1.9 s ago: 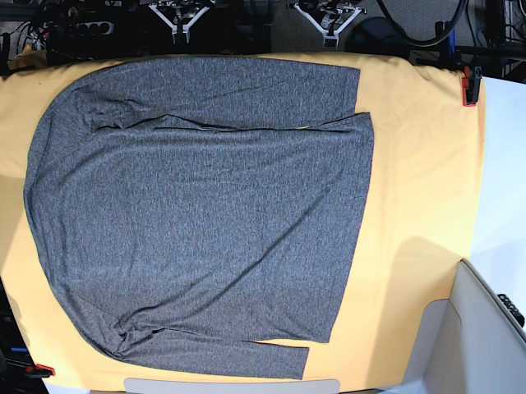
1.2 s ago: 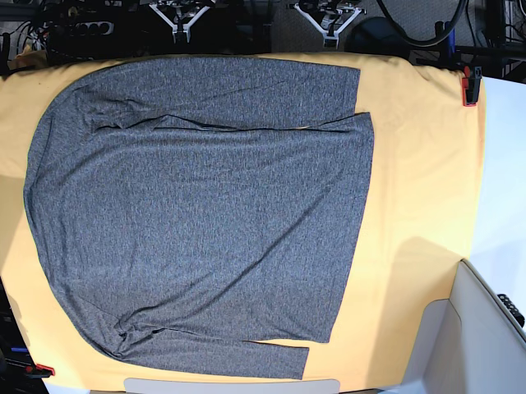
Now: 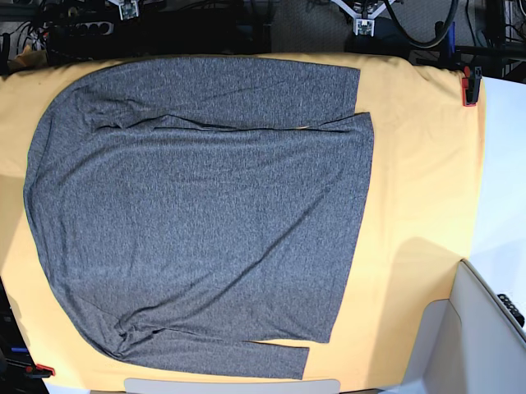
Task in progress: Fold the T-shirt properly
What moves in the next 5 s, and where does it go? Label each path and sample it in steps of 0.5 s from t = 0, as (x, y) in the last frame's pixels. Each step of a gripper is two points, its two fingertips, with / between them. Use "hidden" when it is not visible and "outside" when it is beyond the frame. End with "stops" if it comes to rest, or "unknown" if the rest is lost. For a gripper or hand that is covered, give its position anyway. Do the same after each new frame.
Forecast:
robot's left gripper: (349, 19)/(348, 19) (352, 39)/(351, 39) (354, 49)/(344, 44) (359, 85)/(346, 76) (360, 87)/(347, 79) (358, 91)/(345, 84) (354, 90)/(341, 83) (354, 90)/(341, 83) (354, 90)/(341, 83) (354, 86)/(342, 82) (356, 96)/(344, 92)
robot's right gripper: (136, 11)/(135, 11) (132, 22)/(131, 22) (142, 48)/(141, 49) (146, 92)/(136, 93) (54, 96)/(51, 90) (38, 81)/(37, 73) (39, 94)/(38, 86) (68, 104)/(67, 96) (93, 106)/(92, 99) (95, 101)/(94, 99) (96, 102)/(95, 100)

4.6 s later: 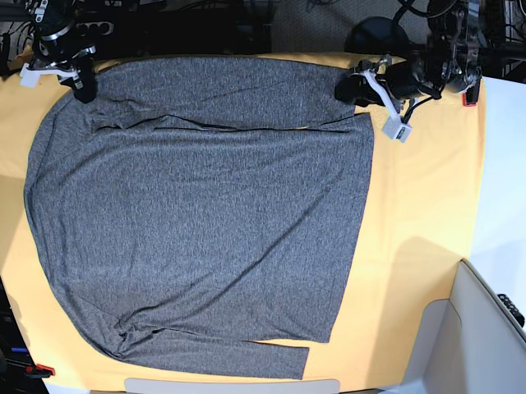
grey long-sleeved T-shirt: (196, 210) (196, 210) (196, 210) (196, 210) (196, 210) (195, 214) (197, 242) stops
robot's left gripper: (353, 91)/(340, 87) (366, 99)/(354, 95) (351, 88)/(339, 84) (336, 80)/(329, 77) (331, 73)/(330, 73) (330, 98)/(329, 97) (332, 176)/(331, 175) (339, 192)/(338, 192) (340, 170)/(333, 166) (358, 173)/(348, 167) (361, 163)/(351, 156)
robot's right gripper: (95, 101)/(95, 99) (96, 102)/(95, 100) (96, 103)/(95, 101) (96, 101)/(96, 99) (98, 95)/(98, 94) (101, 118)/(101, 117) (89, 189)/(89, 189) (101, 194)/(100, 194) (103, 186)/(100, 181) (93, 181)/(84, 170) (33, 163)/(26, 150)

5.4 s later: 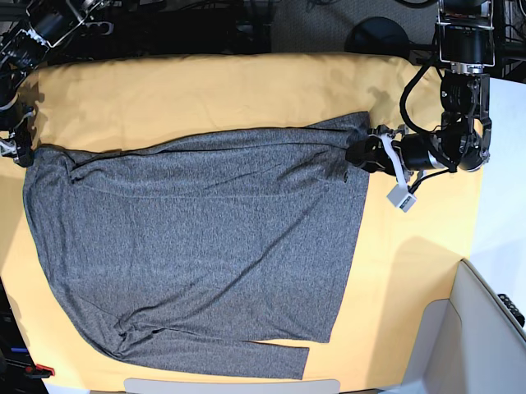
grey long-sleeved T-shirt: (197, 242) (197, 242) (197, 242) (197, 242) (197, 242) (197, 242) (197, 243) (198, 253) (197, 279) (197, 284) (197, 284)
robot's left gripper: (360, 159)/(350, 153) (361, 159)/(351, 153) (388, 154)/(378, 151) (373, 151)/(362, 149) (352, 153)/(341, 151) (342, 148)/(340, 147) (343, 145)/(342, 145) (330, 194)/(329, 194) (334, 253)/(333, 253) (336, 245)/(335, 245) (345, 233)/(335, 237)
robot's right gripper: (31, 170)/(30, 156) (49, 183)/(48, 169) (58, 178)/(57, 173) (58, 177)/(57, 172) (58, 177)/(57, 172) (63, 176)/(63, 175) (64, 174)/(64, 173) (68, 231)/(67, 230) (56, 246)/(56, 245) (51, 243)/(51, 242) (54, 246)/(50, 228)

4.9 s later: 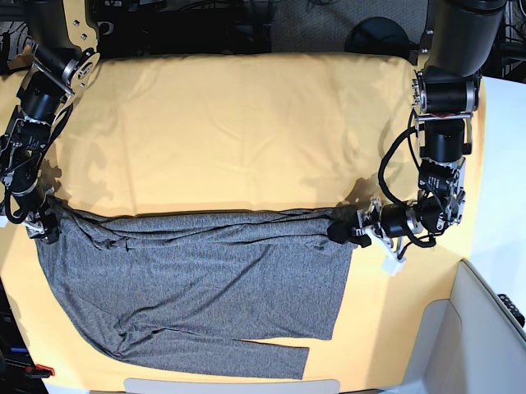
robot's left gripper: (340, 233)/(330, 236) (344, 224)/(334, 225) (344, 218)/(333, 219) (355, 218)/(344, 219) (353, 212)/(342, 213) (353, 212)/(343, 213) (354, 211)/(343, 212) (354, 211)/(344, 212) (366, 213)/(353, 216) (345, 219)/(332, 222) (334, 226)/(333, 226)
robot's right gripper: (57, 246)/(52, 228) (28, 238)/(28, 221) (53, 226)/(54, 208) (51, 217)/(53, 198) (38, 223)/(48, 203) (55, 234)/(65, 214) (62, 228)/(66, 221) (66, 222)/(67, 219) stops

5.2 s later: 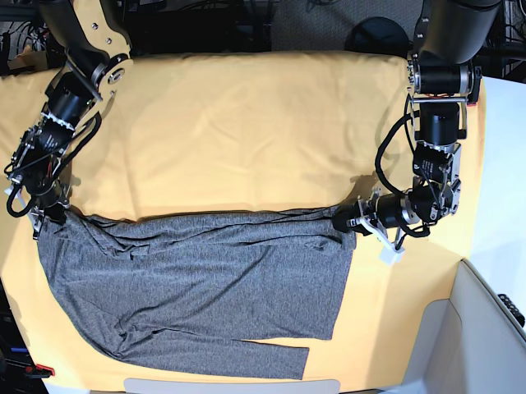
grey long-sleeved T-shirt: (197, 284) (204, 258) (207, 223) (206, 197) (205, 185) stops
robot's left gripper: (335, 225)/(334, 225) (375, 193)/(374, 193) (398, 155)/(397, 156) (408, 122)/(407, 122) (409, 102)/(408, 102) (409, 102)/(408, 102) (414, 103)/(405, 103) (417, 104)/(408, 104) stops
robot's right gripper: (71, 217)/(73, 214) (61, 186)/(62, 183) (58, 149)/(59, 146) (53, 113)/(54, 110) (55, 105)/(56, 102) (61, 104)/(62, 101) (66, 111)/(71, 102) (72, 98)/(77, 88) (70, 85)/(75, 76) (65, 93)/(75, 69) (78, 97)/(82, 66)

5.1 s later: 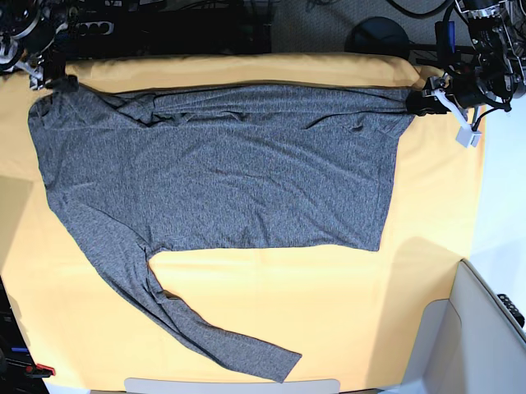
robot's right gripper: (79, 94)/(81, 63) (70, 99)/(67, 74) (89, 107)/(81, 82) (87, 96)/(83, 87) (74, 92)/(71, 78) (76, 88)/(73, 70) (72, 98)/(67, 80) (69, 116)/(65, 98) (82, 126)/(79, 116) (80, 129)/(79, 128) (82, 130)/(78, 115)

